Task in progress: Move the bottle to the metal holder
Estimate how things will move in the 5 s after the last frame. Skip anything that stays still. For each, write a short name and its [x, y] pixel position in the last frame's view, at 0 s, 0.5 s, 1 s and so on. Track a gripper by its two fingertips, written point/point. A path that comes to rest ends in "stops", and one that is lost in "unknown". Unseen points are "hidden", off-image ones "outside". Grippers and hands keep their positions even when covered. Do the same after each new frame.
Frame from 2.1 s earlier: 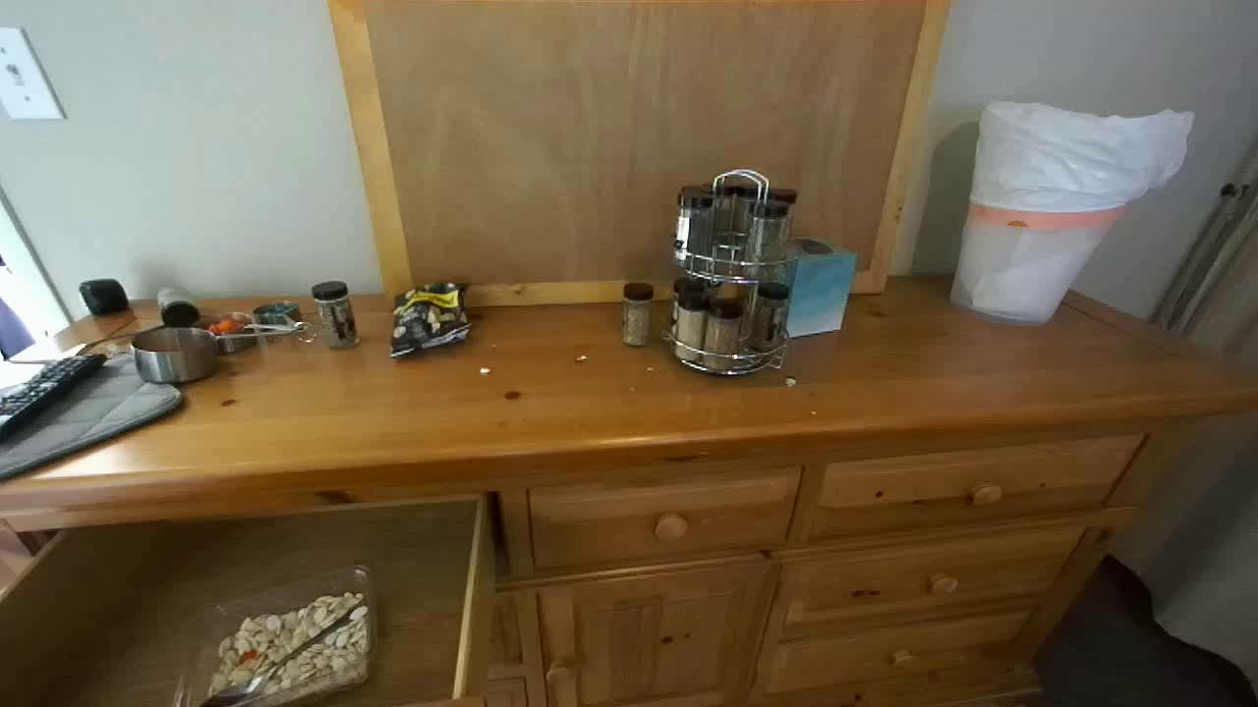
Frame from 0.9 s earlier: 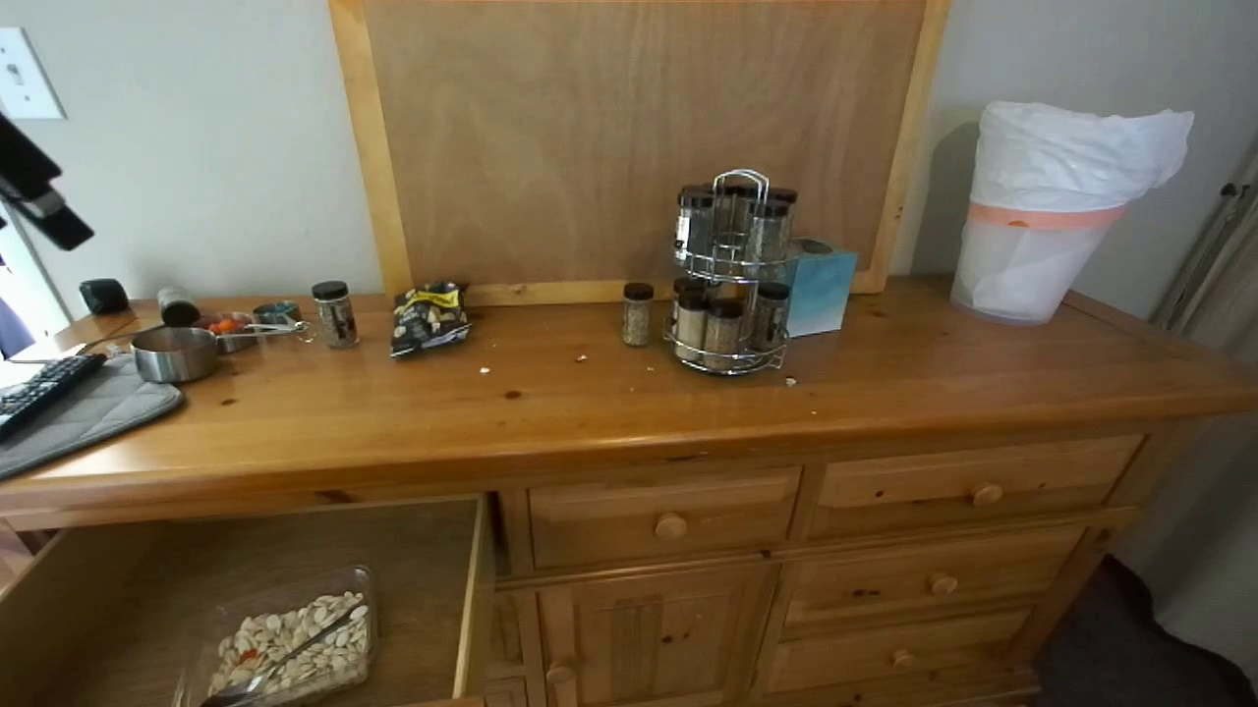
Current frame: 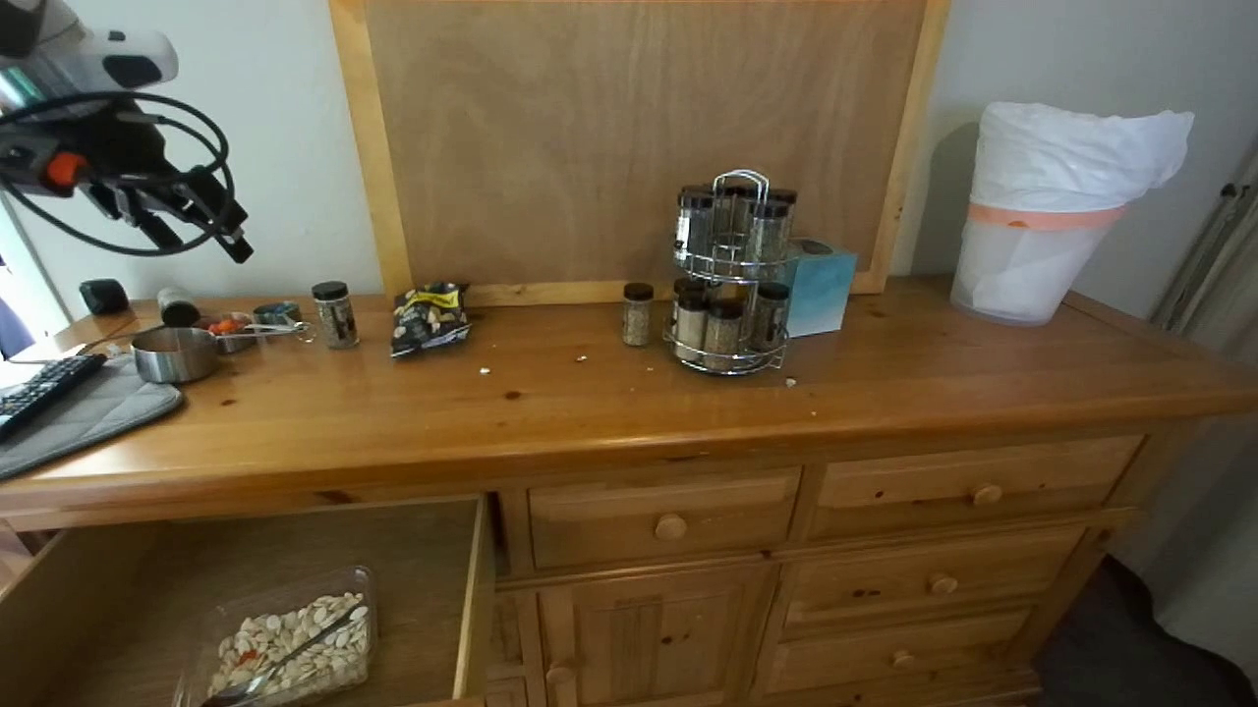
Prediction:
gripper: [243, 256]/[178, 248] [272, 276]/[215, 264] [270, 274]/[214, 262] [290, 280]/[232, 270] [323, 288]/[265, 279] [332, 299]/[277, 291] [343, 309]/[289, 302] [350, 308]/[298, 301] [355, 310]/[314, 303] [349, 312]/[325, 307] [359, 291]/[335, 285]

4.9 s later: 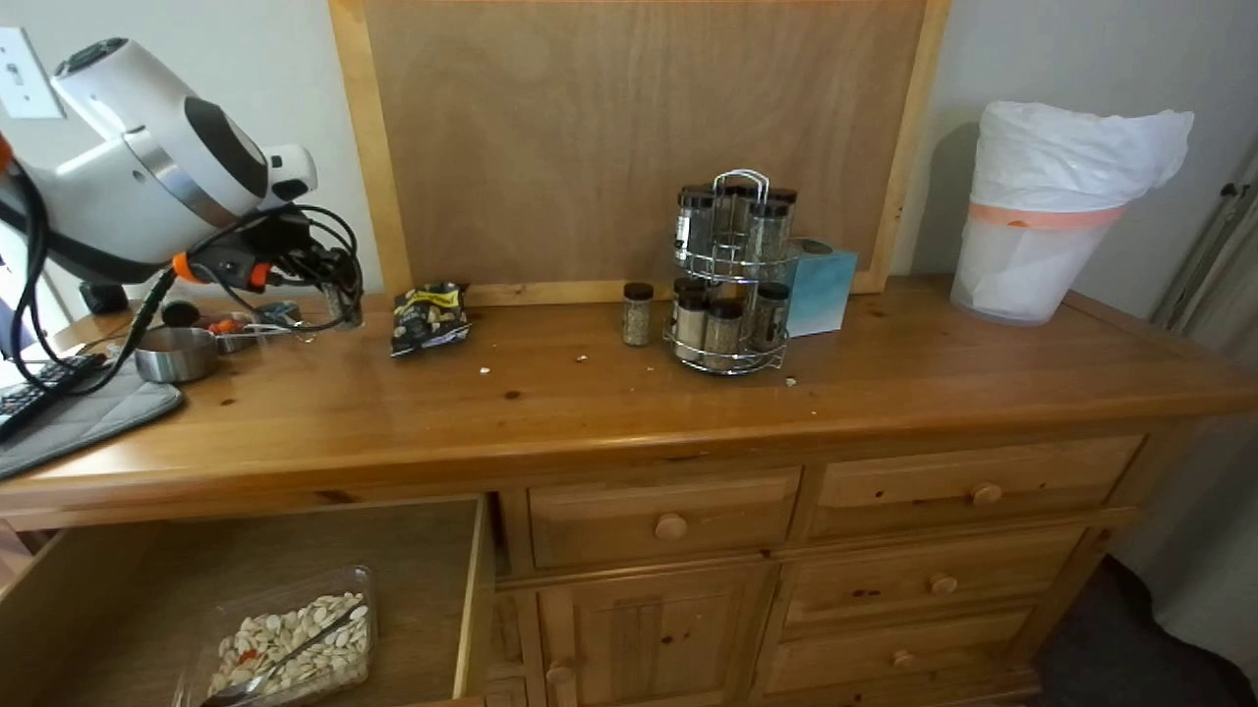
glass spice bottle with black lid: [342, 295] [363, 278] [419, 287] [476, 254] [490, 236] [537, 237] [598, 238] [647, 236] [694, 230] [712, 206] [714, 203]
gripper: [355, 297]/[331, 291] [377, 277]/[353, 270] [434, 281]/[412, 270] [496, 252]/[474, 242] [511, 229]/[487, 220] [541, 235]/[518, 225] [614, 223]/[588, 217] [654, 212]/[627, 206] [715, 226]/[687, 221] [731, 199]/[702, 192] [735, 202]/[706, 193]

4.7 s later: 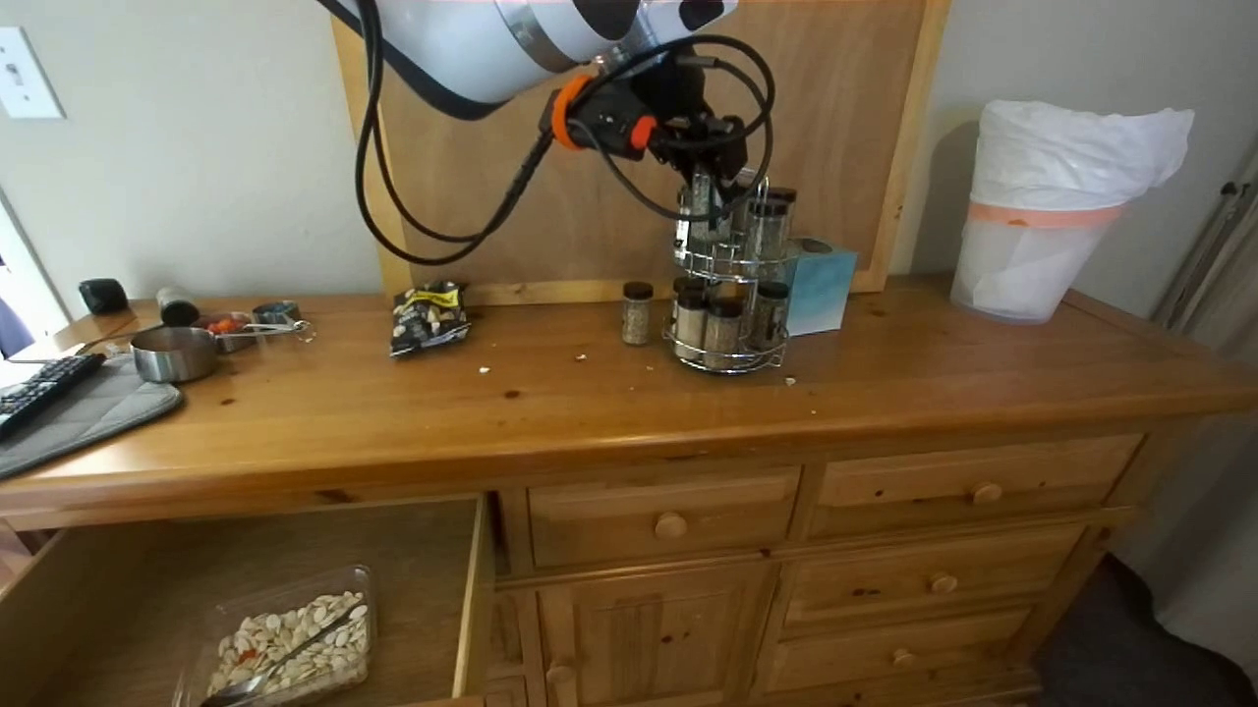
glass spice bottle with black lid: [712, 198] [716, 207] [719, 208] [718, 208] [719, 208] [725, 204] [721, 202] [715, 206] [710, 224] [710, 229] [711, 235]
gripper: [731, 196]/[702, 188] [738, 209]/[710, 199] [739, 211]/[711, 201] [736, 211]/[708, 202] [734, 210]/[705, 202] [748, 207]/[718, 199] [737, 202]/[707, 193] [734, 211]/[704, 201] [730, 218]/[701, 206] [729, 223]/[700, 211] [731, 229]/[702, 216]

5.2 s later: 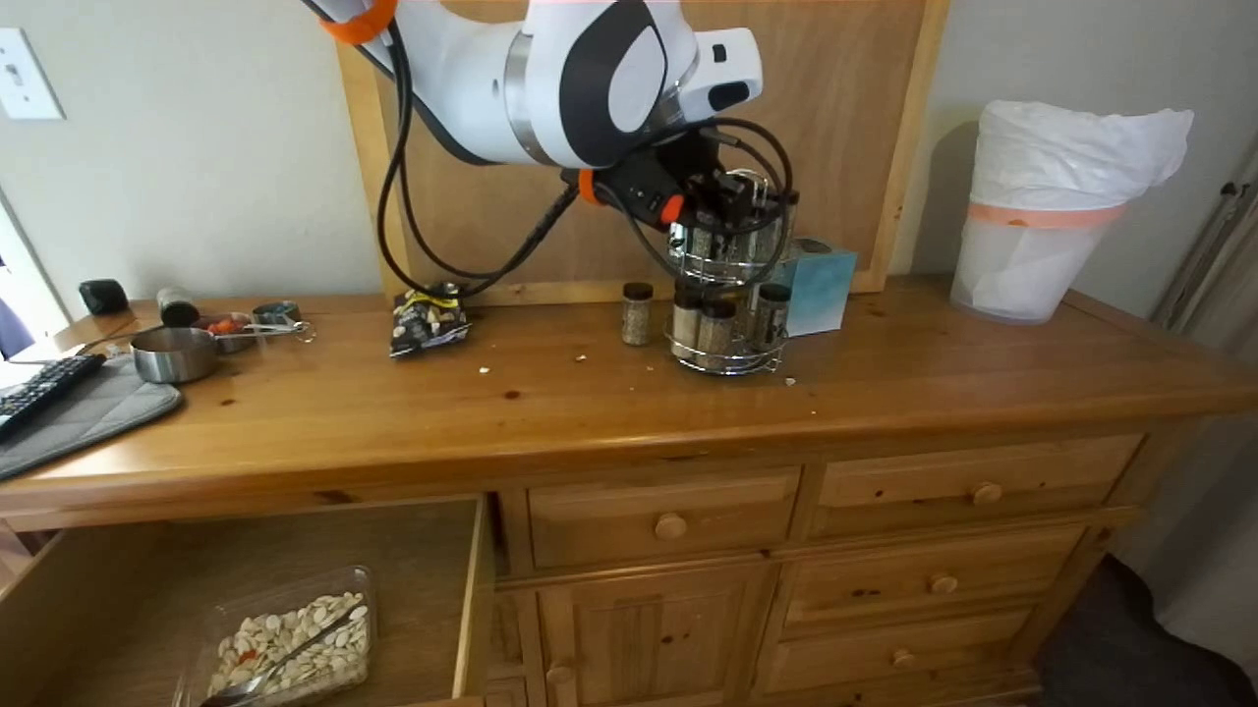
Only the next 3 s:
gripper: [730, 233]/[702, 220] [735, 242]/[694, 223] [740, 253]/[685, 229] [722, 254]/[666, 231] [657, 256]/[600, 233] [551, 244]/[488, 225] [469, 232]/[389, 215]

